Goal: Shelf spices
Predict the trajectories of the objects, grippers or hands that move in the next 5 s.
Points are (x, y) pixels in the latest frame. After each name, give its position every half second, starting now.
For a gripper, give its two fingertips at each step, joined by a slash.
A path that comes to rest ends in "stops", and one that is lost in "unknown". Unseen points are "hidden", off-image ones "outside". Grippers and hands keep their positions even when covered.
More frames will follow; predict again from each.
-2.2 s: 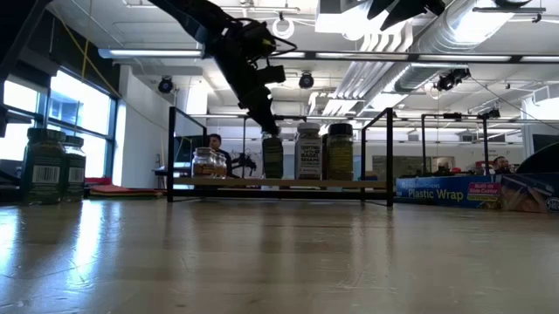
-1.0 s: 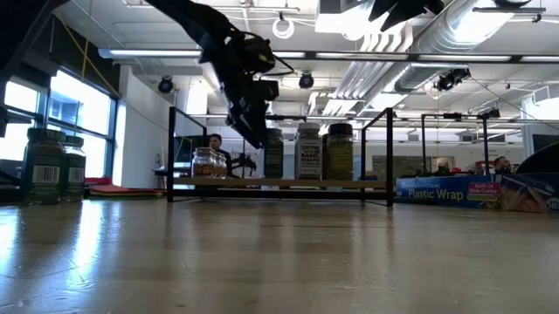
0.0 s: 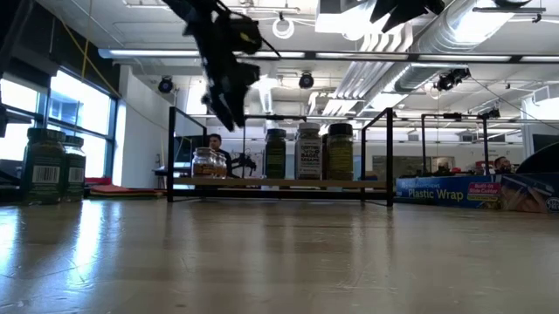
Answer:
green oregano jar: (44, 167) (44, 167) (44, 167) (40, 166) (29, 166) (43, 163) (125, 130) (231, 153) (246, 156) (251, 166) (266, 170)
robot's left gripper: (235, 131)/(244, 129) (144, 63)/(163, 54) (53, 82)/(79, 80) (49, 111)/(70, 115) (16, 130)/(32, 139) (33, 147)/(48, 148) (98, 115)/(128, 107) (205, 144)/(236, 130) (223, 146)/(251, 134) (218, 147)/(257, 128) (247, 95)/(270, 60)
robot's right gripper: (370, 24)/(381, 32) (358, 13)/(366, 19) (355, 21)/(360, 27) (353, 18)/(358, 26) (348, 13)/(354, 22) (349, 14)/(355, 23) (349, 15)/(356, 23) (354, 19)/(357, 25) (357, 23)/(360, 29) (359, 25)/(361, 30) (365, 30)/(367, 35)

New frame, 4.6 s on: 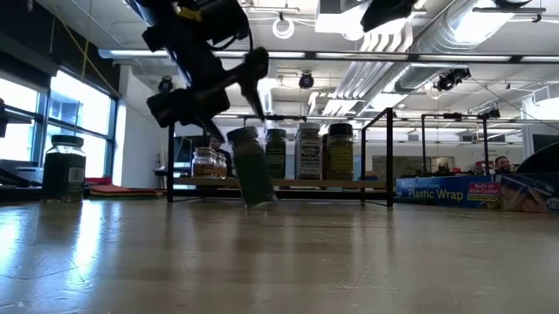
green oregano jar: (252, 167) (270, 170) (270, 170) (280, 167) (286, 166) stops
robot's left gripper: (224, 142)/(262, 122) (260, 93)/(273, 57) (246, 172)/(237, 167) (244, 155)/(234, 135) (268, 128)/(276, 108) (289, 127)/(292, 116) (297, 131)/(300, 120) (299, 104)/(304, 89) (271, 96)/(272, 78) (298, 115)/(302, 102) (298, 128)/(302, 114)
robot's right gripper: (359, 25)/(362, 31) (366, 31)/(367, 36) (382, 28)/(384, 34) (389, 17)/(392, 25) stops

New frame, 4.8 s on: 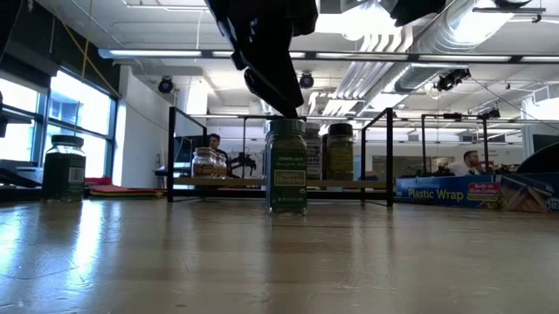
green oregano jar: (286, 167) (284, 167) (282, 167) (282, 167) (282, 167) (280, 158) (278, 150) stops
robot's left gripper: (296, 119)/(299, 107) (302, 126)/(305, 114) (299, 120)/(295, 114) (300, 138)/(296, 130) (289, 144)/(285, 136) (269, 115)/(264, 111) (274, 118)/(270, 115) (283, 121)/(279, 121) (283, 116)/(278, 116) (278, 125)/(275, 126) (277, 126)/(277, 125)

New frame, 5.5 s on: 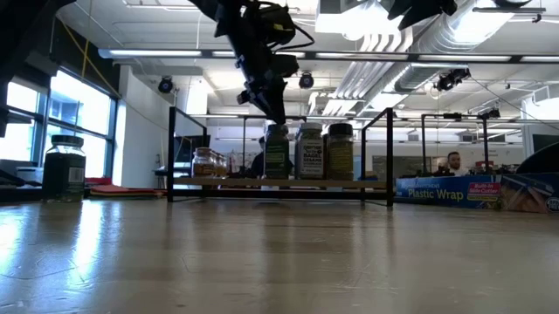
green-capped glass spice jar: (65, 168) (65, 168) (65, 168) (65, 168) (65, 168) (65, 168) (65, 168) (65, 168) (65, 168) (72, 172) (118, 190)
robot's left gripper: (282, 125)/(283, 124) (285, 121)/(286, 120) (289, 96)/(289, 95) (288, 134)/(288, 134) (287, 134)/(287, 134) (279, 95)/(279, 95) (153, 74)/(155, 72) (136, 99)/(131, 91) (92, 124)/(79, 120) (54, 138)/(33, 136) (47, 143)/(34, 136)
robot's right gripper: (388, 21)/(396, 29) (388, 21)/(396, 29) (389, 22)/(396, 29) (389, 22)/(396, 29) (388, 21)/(396, 29) (388, 21)/(396, 29) (375, 8)/(382, 15) stops

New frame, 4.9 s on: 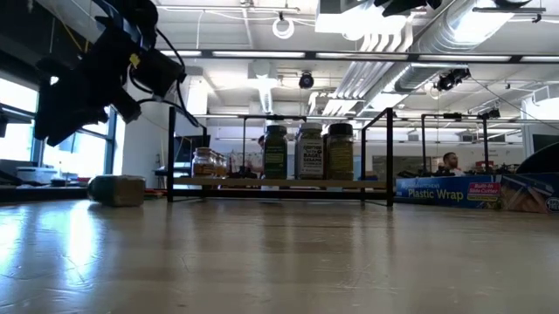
green-capped glass spice jar: (116, 190) (123, 191) (134, 192) (191, 194) (271, 196) (276, 196) (277, 196) (282, 197) (298, 199) (305, 200) (310, 200)
robot's left gripper: (50, 144)/(37, 138) (93, 159)/(76, 154) (135, 174)/(134, 174) (212, 155)/(212, 155) (234, 115)/(231, 112) (241, 195)/(217, 192) (247, 215)/(223, 213) (256, 212)/(245, 219) (246, 207)/(245, 207) (237, 189)/(225, 188) (173, 147)/(170, 142)
robot's right gripper: (374, 6)/(381, 15) (374, 5)/(381, 16) (375, 7)/(384, 17) (374, 8)/(384, 17) (374, 7)/(380, 19) outside/(378, 15) outside/(374, 2) outside/(369, 5) outside outside (359, 83)/(370, 101)

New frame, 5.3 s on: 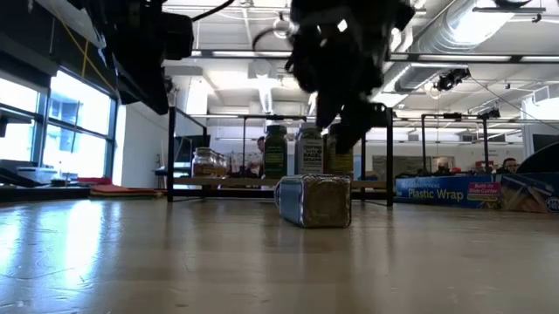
green-capped glass spice jar: (314, 201) (303, 201) (292, 201) (283, 201) (283, 179) (284, 72) (286, 24) (209, 96) (191, 136) (185, 155) (183, 156)
robot's left gripper: (166, 115)/(166, 113) (159, 105)/(159, 104) (158, 105)/(157, 104) (157, 104)/(156, 103) (152, 106)/(151, 105) (138, 42)/(137, 39) outside outside outside outside outside
robot's right gripper: (324, 122)/(340, 147) (268, 182)/(304, 196) (259, 162)/(302, 172) (261, 180)/(307, 190) (258, 213)/(295, 220) (230, 31)/(242, 57) outside (191, 53)/(176, 63) (175, 80)/(157, 89) (185, 98)/(165, 109) outside/(251, 17)

